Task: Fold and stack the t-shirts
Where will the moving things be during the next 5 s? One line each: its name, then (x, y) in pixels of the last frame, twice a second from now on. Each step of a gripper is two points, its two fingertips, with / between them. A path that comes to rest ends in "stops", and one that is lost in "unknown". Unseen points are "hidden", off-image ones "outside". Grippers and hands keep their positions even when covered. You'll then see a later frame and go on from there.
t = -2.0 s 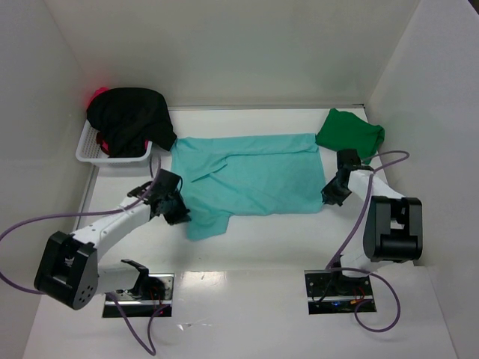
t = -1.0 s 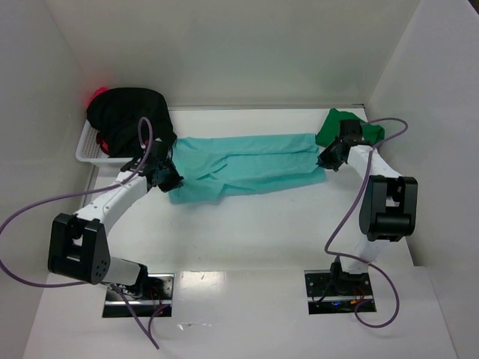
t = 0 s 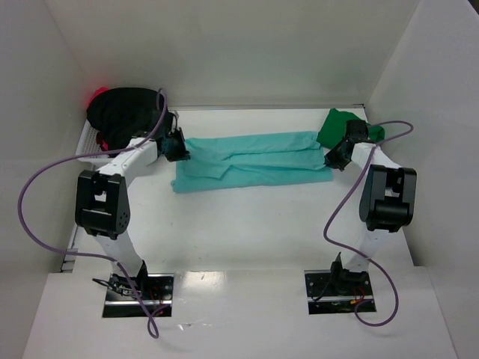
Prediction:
robot's left gripper: (188, 157)/(188, 157) (190, 156)/(190, 156) (191, 159)/(191, 159) (189, 160)/(189, 160) (187, 159)/(192, 158) (179, 146)/(199, 142) (178, 174)/(198, 169) (187, 180)/(198, 176) (187, 177)/(198, 172) (189, 176)/(197, 172) (192, 172)/(192, 172)
robot's right gripper: (326, 164)/(326, 164) (330, 163)/(330, 163) (326, 161)/(326, 161) (326, 153)/(326, 153) (319, 150)/(327, 157) (304, 122)/(322, 133) (239, 150)/(258, 156) (219, 167)/(232, 171) (217, 164)/(225, 167) (218, 168)/(228, 171) (222, 169)/(223, 170)

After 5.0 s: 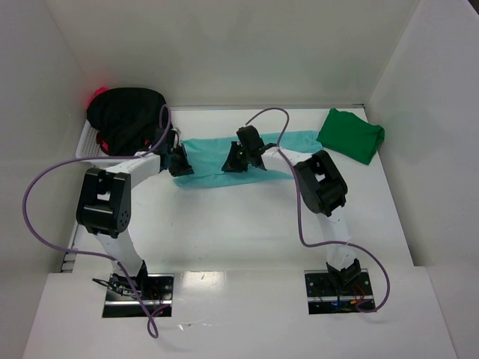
robot's left gripper: (192, 172)/(192, 172) (193, 153)/(194, 153) (186, 167)/(198, 162) (188, 170)/(198, 166) (193, 167)/(193, 167) (191, 141)/(191, 141) (186, 145)/(194, 140) (182, 141)/(195, 133) (185, 150)/(197, 144) (188, 158)/(198, 152) (190, 169)/(200, 165)
robot's right gripper: (222, 169)/(223, 170) (215, 148)/(216, 148) (217, 148)/(218, 148) (218, 148)/(219, 149) (219, 148)/(220, 148) (221, 148)/(224, 149) (221, 152)/(232, 157) (223, 136)/(226, 137) (211, 147)/(221, 149) (212, 151)/(221, 152) (214, 149)/(215, 149)

